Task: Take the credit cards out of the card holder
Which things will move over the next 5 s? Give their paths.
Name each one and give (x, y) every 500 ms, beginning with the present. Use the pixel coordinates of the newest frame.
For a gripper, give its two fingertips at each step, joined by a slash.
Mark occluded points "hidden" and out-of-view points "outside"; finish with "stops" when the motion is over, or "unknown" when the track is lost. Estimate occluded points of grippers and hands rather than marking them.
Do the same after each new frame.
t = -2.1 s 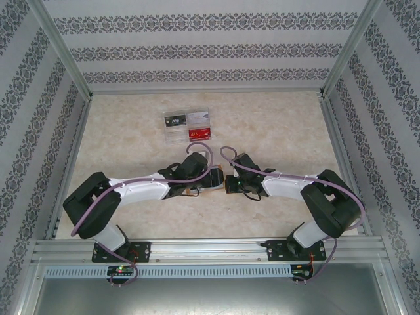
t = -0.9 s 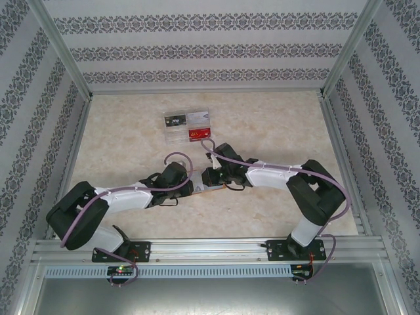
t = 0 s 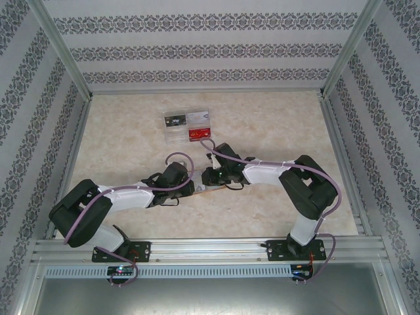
orange card holder: (206, 180) (206, 180) (206, 180) (206, 180) (209, 179) (214, 178) (216, 177) (216, 177) (216, 177) (217, 177) (220, 177)
white credit card: (198, 182) (198, 182) (200, 182) (203, 181) (207, 180) (213, 178) (215, 177) (215, 177) (218, 177) (227, 176) (230, 173)
robot's left gripper: (192, 182)/(194, 182) (192, 183)/(194, 182) (192, 183)/(194, 182) (192, 183)/(194, 182) (192, 183)/(194, 182) (192, 182)/(193, 182) (191, 181)/(194, 180) (204, 176)/(206, 176) (206, 179)/(206, 179) (206, 178)/(206, 178) (188, 168)/(201, 166)
robot's right gripper: (201, 180)/(204, 180) (200, 181)/(203, 181) (202, 180)/(203, 180) (208, 179)/(209, 179) (206, 179)/(207, 179) (215, 177)/(216, 177) (218, 177)/(218, 177) (218, 177)/(218, 177) (221, 177)/(222, 177) (231, 176)/(231, 176) (229, 166)/(229, 166)

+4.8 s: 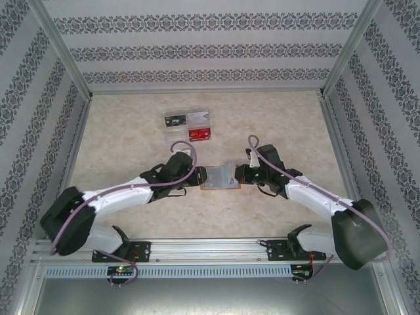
white credit card: (230, 173) hidden hidden hidden hidden (198, 121) stops
robot's left gripper: (198, 170)/(206, 169) (163, 176)/(182, 173) (147, 182)/(166, 178) (140, 185)/(161, 181) (138, 185)/(159, 180) (140, 185)/(161, 181) (147, 176)/(165, 171) (161, 139)/(170, 137) (161, 126)/(168, 125) stops
robot's right gripper: (233, 172)/(234, 172) (219, 145)/(220, 145) (204, 124)/(205, 123) (197, 119)/(198, 117) (204, 114)/(204, 111) (202, 116)/(206, 108) (206, 109)/(213, 104) (216, 113)/(226, 110) stops

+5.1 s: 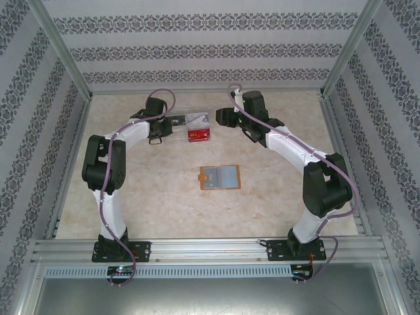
white credit card: (198, 121) (194, 133) (192, 142) (191, 143) (191, 144) (191, 144) (191, 144) (191, 144) (191, 144) hidden hidden
clear plastic card tray: (186, 127) (183, 137) (180, 146) stops
robot's left gripper: (163, 127)/(166, 126) (162, 129)/(165, 128) (155, 146)/(159, 145) (151, 152)/(162, 149) (148, 148)/(162, 143) stops
robot's right gripper: (217, 111)/(228, 110) (216, 112)/(227, 111) (207, 118)/(217, 115) (192, 135)/(201, 129) (192, 143)/(201, 136) (190, 143)/(198, 136) (189, 144)/(197, 137) (187, 149)/(193, 142) (188, 144)/(193, 136) (188, 148)/(191, 142) (188, 149)/(189, 145)

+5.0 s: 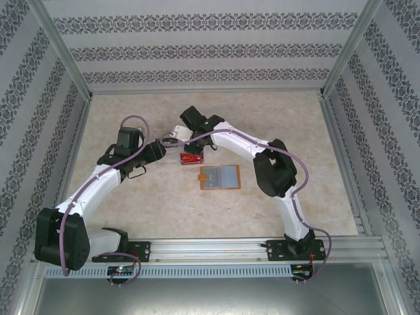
robot's left gripper: (147, 150)/(161, 144) (147, 150)/(161, 145) (147, 150)/(161, 144) (146, 148)/(160, 142) (141, 153)/(161, 145) (141, 153)/(160, 144) (141, 153)/(160, 144) (141, 153)/(160, 144) (143, 153)/(161, 146) (174, 168)/(185, 167) (205, 185)/(208, 185)
robot's right gripper: (188, 149)/(189, 145) (188, 148)/(189, 147) (189, 148)/(189, 148) (189, 142)/(189, 141) (189, 136)/(189, 135) (189, 137)/(189, 137) (190, 142)/(191, 137) (192, 137)/(195, 130) (194, 132)/(200, 123) (221, 151)/(221, 151) (228, 166)/(228, 166)

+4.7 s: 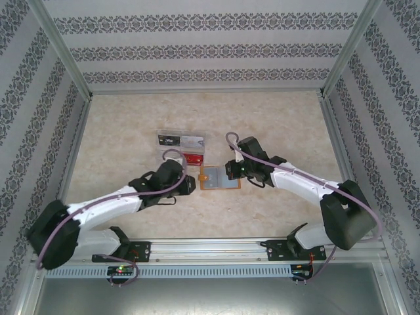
robot's left gripper: (191, 179)/(195, 179) (213, 180)/(216, 180) (208, 179)/(210, 179) (206, 179)/(209, 179) (204, 180)/(212, 180) (204, 180)/(212, 180) (208, 180)/(215, 180) (209, 180)/(219, 180) (212, 179)/(224, 179) (210, 176)/(231, 177) (209, 173)/(226, 174)
robot's right gripper: (225, 167)/(226, 167) (230, 167)/(230, 167) (229, 170)/(230, 170) (233, 171)/(233, 171) (236, 175)/(236, 175) (236, 176)/(236, 176) (235, 175)/(236, 175) (235, 175)/(236, 175) (235, 175)/(236, 175) (235, 175)/(237, 175) (238, 167)/(243, 167)

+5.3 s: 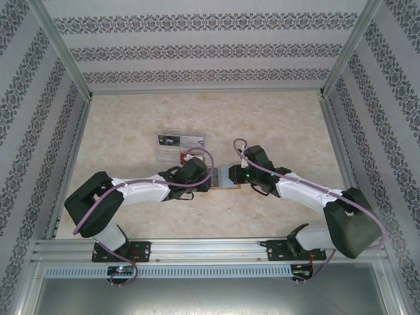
black credit card: (211, 177) (211, 177) (211, 177) (214, 176) (217, 175) (217, 175) (219, 174) (230, 170) (227, 160) (202, 150) hidden
robot's left gripper: (205, 176)/(210, 177) (205, 177)/(207, 176) (206, 177)/(208, 176) (206, 177)/(208, 176) (207, 176)/(208, 176) (207, 177)/(207, 177) (207, 177)/(207, 177) (207, 177)/(207, 177) (204, 167)/(211, 167) (158, 164)/(179, 160) (133, 173)/(155, 168)
robot's right gripper: (228, 171)/(231, 171) (218, 174)/(220, 174) (217, 177)/(220, 177) (217, 177)/(217, 177) (222, 173)/(222, 173) (221, 175)/(225, 176) (221, 174)/(221, 174) (232, 171)/(232, 171) (234, 162)/(234, 162) (209, 154)/(209, 153) (179, 149)/(179, 149)

